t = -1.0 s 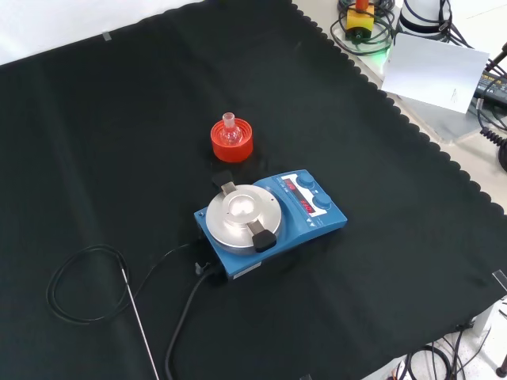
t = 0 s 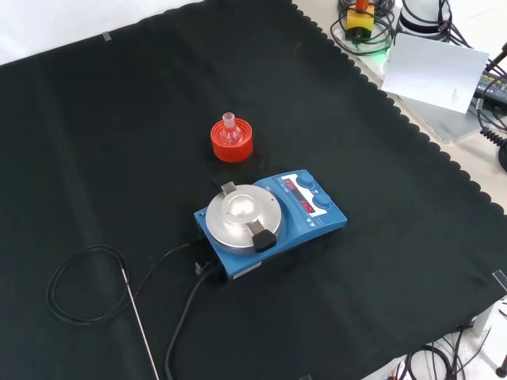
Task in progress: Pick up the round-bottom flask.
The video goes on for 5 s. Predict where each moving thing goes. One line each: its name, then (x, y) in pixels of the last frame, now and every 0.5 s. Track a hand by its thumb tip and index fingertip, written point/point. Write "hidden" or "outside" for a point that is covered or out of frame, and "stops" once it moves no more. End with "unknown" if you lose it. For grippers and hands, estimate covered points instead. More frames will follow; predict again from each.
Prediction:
white five-fingered robot hand: outside outside (225, 17)/(187, 13) (218, 58)/(179, 52) (222, 76)/(181, 70) (232, 95)/(191, 90) (242, 108)/(200, 104) (248, 112)/(204, 108) (247, 116)/(203, 113) (245, 120)/(203, 117) (245, 122)/(207, 120)

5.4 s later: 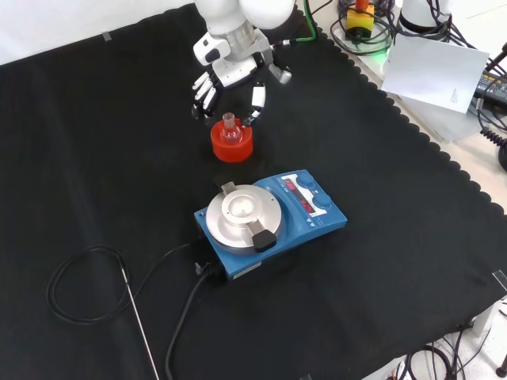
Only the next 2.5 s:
small glass round-bottom flask: (231, 131) (231, 131) (231, 132) (230, 131) (228, 124) (227, 112)
white five-fingered robot hand: (245, 124)/(209, 123) (244, 125)/(212, 123) (242, 125)/(217, 124) (241, 126)/(219, 123) (240, 120)/(216, 116) (239, 109)/(215, 104)

